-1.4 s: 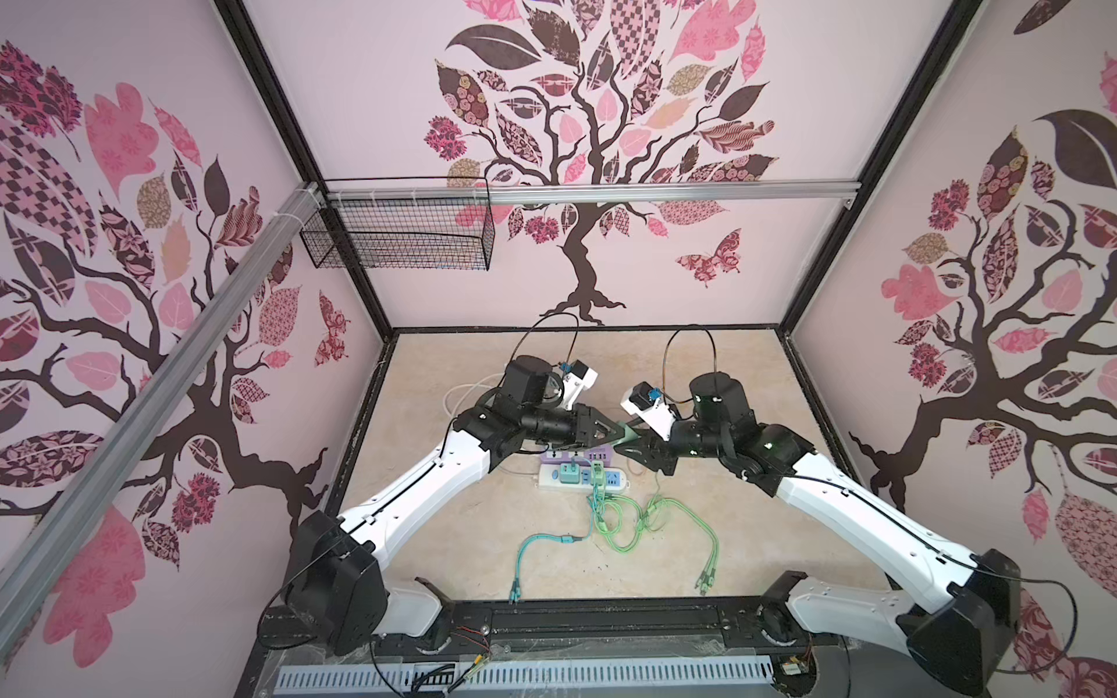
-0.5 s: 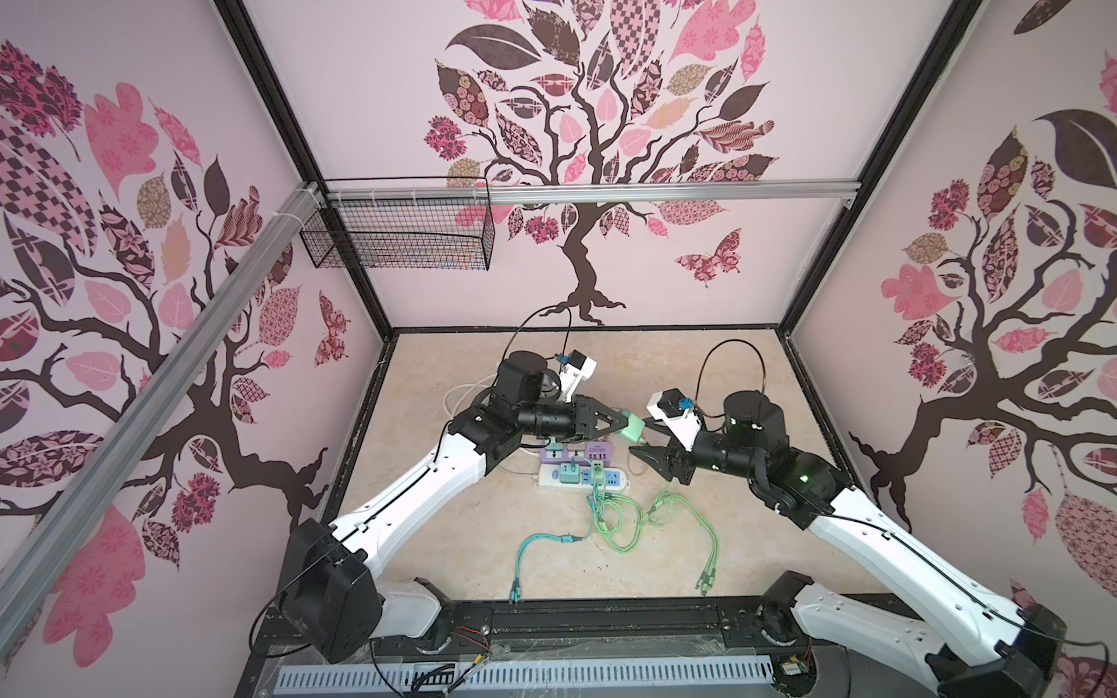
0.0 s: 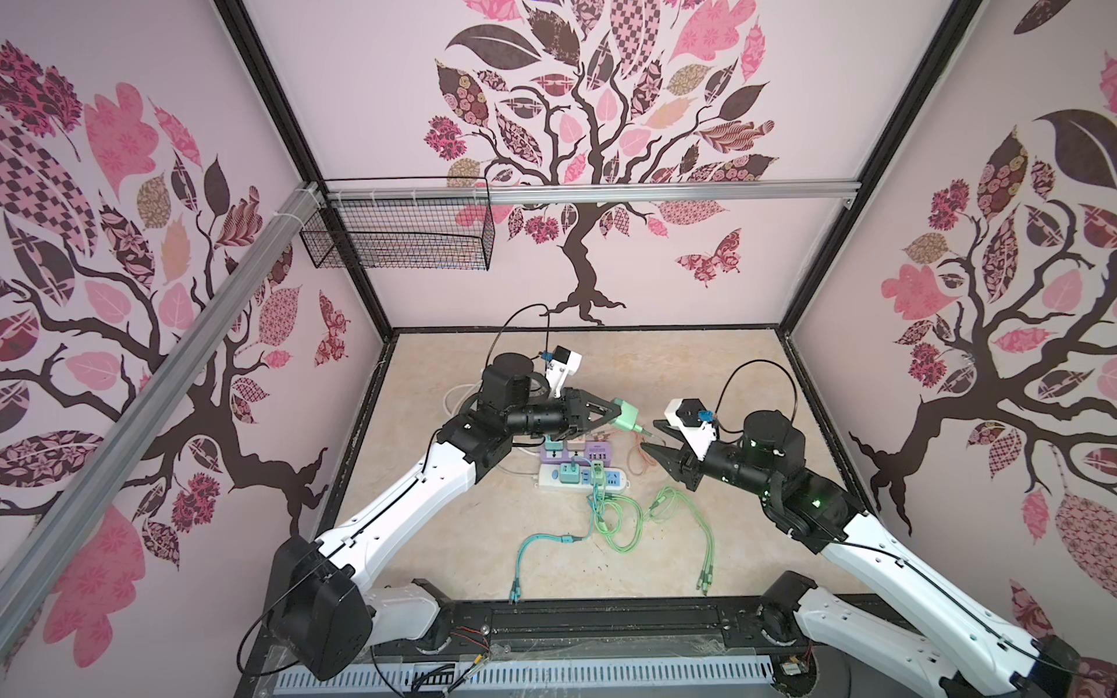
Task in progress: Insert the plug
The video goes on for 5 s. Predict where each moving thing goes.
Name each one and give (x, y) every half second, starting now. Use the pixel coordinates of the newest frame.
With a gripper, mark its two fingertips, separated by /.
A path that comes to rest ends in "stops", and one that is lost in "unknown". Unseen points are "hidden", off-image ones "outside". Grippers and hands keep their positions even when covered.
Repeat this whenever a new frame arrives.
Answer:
green charger plug: (627, 417) (625, 409) (624, 401) (614, 396) (600, 396) (597, 395) (599, 400) (600, 405) (606, 407) (621, 420) (632, 454)
green charging cable: (682, 515) (675, 504) (668, 493) (658, 486) (637, 474) (637, 471) (639, 471) (640, 471) (645, 471) (660, 476) (658, 478)
robot's left gripper: (612, 415)/(618, 411) (600, 404)/(604, 397) (603, 397)/(606, 390) (603, 400)/(604, 398) (588, 398)/(589, 400) (587, 398)/(590, 400) (593, 403)/(596, 406) (592, 403)/(595, 407) (565, 412)/(576, 422) (515, 441)/(540, 443) (513, 468)/(539, 463)
robot's right gripper: (640, 446)/(652, 425) (635, 451)/(644, 432) (626, 444)/(636, 427) (624, 419)/(630, 406) (617, 408)/(617, 399) (606, 412)/(604, 402) (600, 410)/(599, 402) (601, 408)/(599, 402) (602, 416)/(605, 410) (619, 428)/(627, 422) (630, 465)/(640, 461)

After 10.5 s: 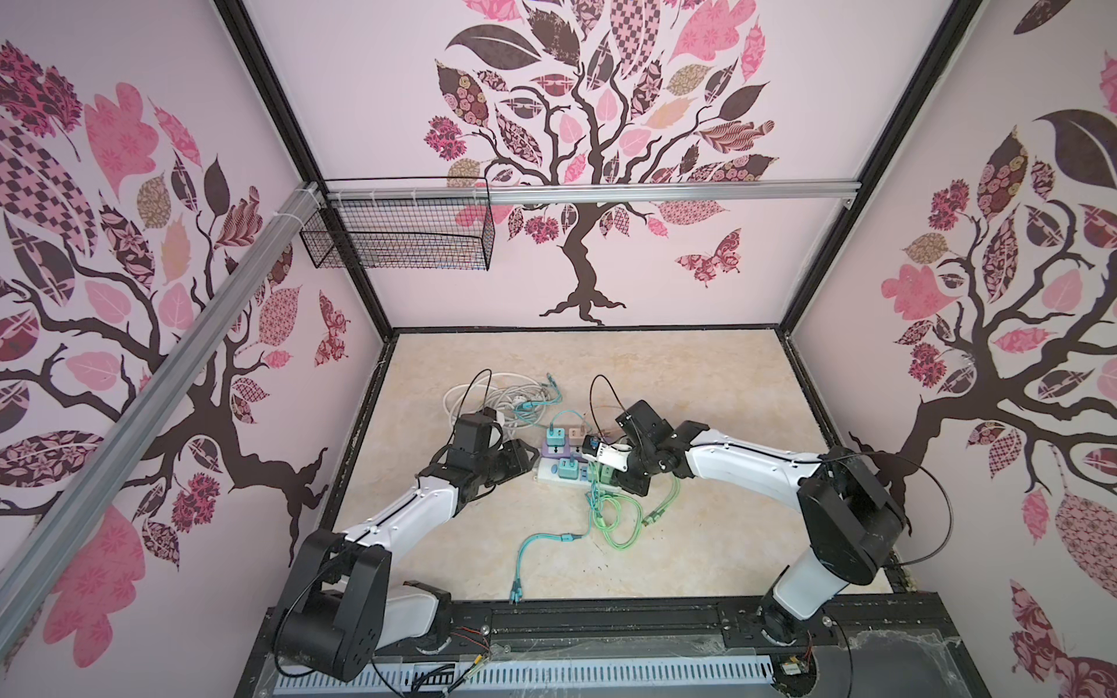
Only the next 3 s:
robot's left gripper: (522, 460)/(538, 453) (504, 458)/(524, 449) (482, 446)/(503, 433) (453, 431)/(487, 415) (426, 423)/(465, 409) (420, 427)/(461, 418) (428, 424)/(467, 419)
robot's right gripper: (614, 483)/(617, 471) (617, 486)/(621, 473) (624, 489)/(632, 466) (637, 481)/(652, 451) (661, 437)/(698, 408) (715, 407)/(762, 405) (714, 421)/(757, 423)

